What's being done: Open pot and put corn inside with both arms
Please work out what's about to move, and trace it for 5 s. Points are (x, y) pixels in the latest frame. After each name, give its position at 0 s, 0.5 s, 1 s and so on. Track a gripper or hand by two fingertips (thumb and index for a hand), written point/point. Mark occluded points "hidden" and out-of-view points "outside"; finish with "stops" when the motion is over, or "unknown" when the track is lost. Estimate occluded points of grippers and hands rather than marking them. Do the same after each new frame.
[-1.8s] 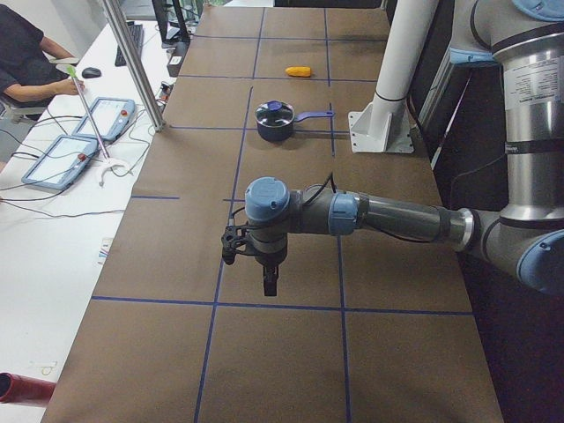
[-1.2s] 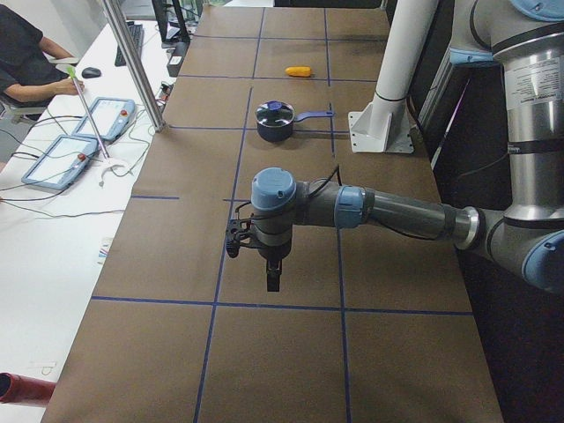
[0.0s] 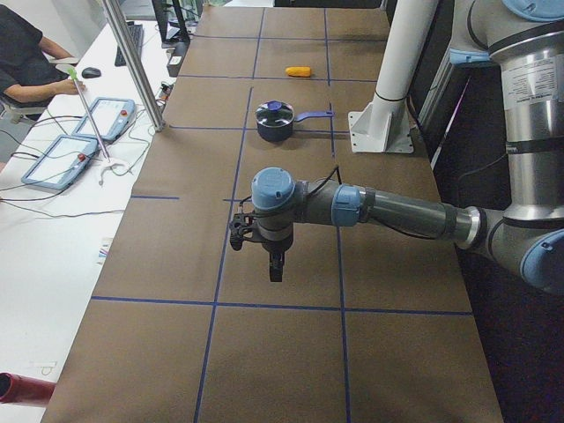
robot's left gripper: (278, 278)/(280, 248) (275, 254)/(279, 225) (268, 194)/(273, 168) (281, 142)/(284, 120) (284, 120)/(285, 103) (275, 112)/(276, 97) (272, 112)/(274, 98) (272, 114)/(274, 101) stops

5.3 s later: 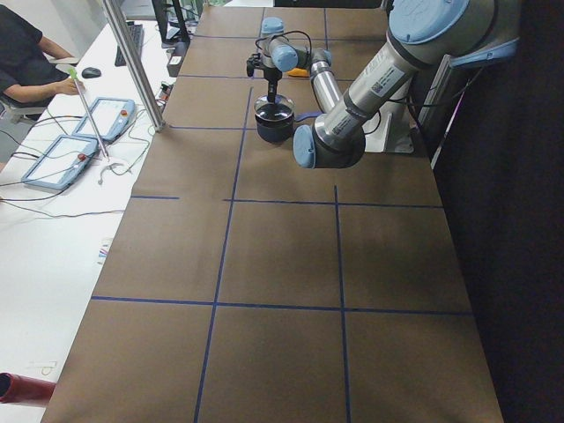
glass pot lid with blue knob: (274, 107) (271, 117) (270, 140) (273, 177) stops
robot's left gripper: (273, 108)/(274, 99) (269, 113)/(271, 103) (268, 157)/(272, 146) (272, 181)/(274, 169) (277, 182)/(278, 171) (275, 180)/(278, 164) (273, 166)/(275, 149) (278, 163)/(278, 146) (280, 165)/(279, 147) (281, 163)/(279, 146) (282, 160)/(280, 142)
robot's right gripper: (296, 7)/(292, 1) (296, 7)/(292, 1) (296, 8)/(292, 2) (296, 9)/(292, 4) (296, 12)/(292, 6) (294, 16)/(290, 11) (289, 33)/(289, 28) (296, 59)/(298, 52) (299, 73)/(301, 65) (298, 76)/(300, 69) (298, 75)/(299, 72)

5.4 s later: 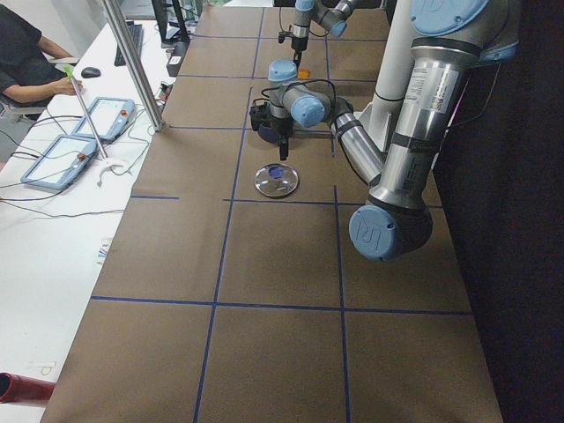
yellow corn cob: (298, 73) (284, 86) (275, 94) hidden hidden hidden (276, 123) stops
robot's left gripper: (284, 161)/(283, 143) (285, 162)/(283, 144) (285, 163)/(283, 144) (285, 163)/(283, 145) (284, 186)/(286, 168) (270, 225)/(278, 202) (257, 279)/(267, 250) (256, 291)/(265, 260) (256, 291)/(265, 261) (264, 298)/(271, 267) (272, 301)/(277, 270)
robot's right gripper: (293, 81)/(295, 79) (282, 96)/(284, 94) (274, 107)/(276, 104) (271, 108)/(277, 102) (268, 78)/(273, 72) (268, 43)/(268, 36) (281, 13)/(278, 6) (285, 5)/outside stops

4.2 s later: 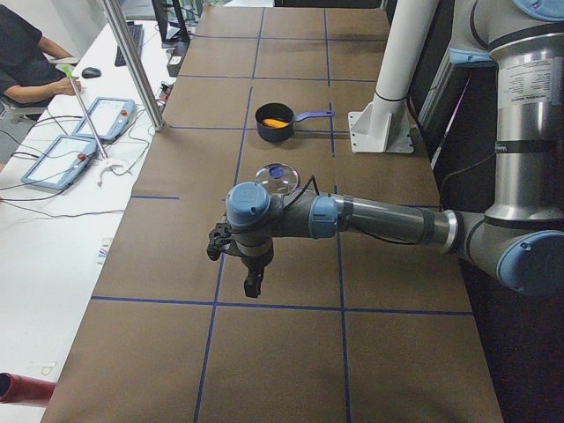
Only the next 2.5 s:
human hand: (73, 78)/(81, 83) (73, 78)/(81, 83) (73, 78)/(81, 83) (71, 76)/(82, 83) (68, 73)/(83, 83) (65, 70)/(84, 84)
robot's left gripper: (257, 292)/(265, 262) (268, 300)/(273, 268) (274, 302)/(279, 270) stops

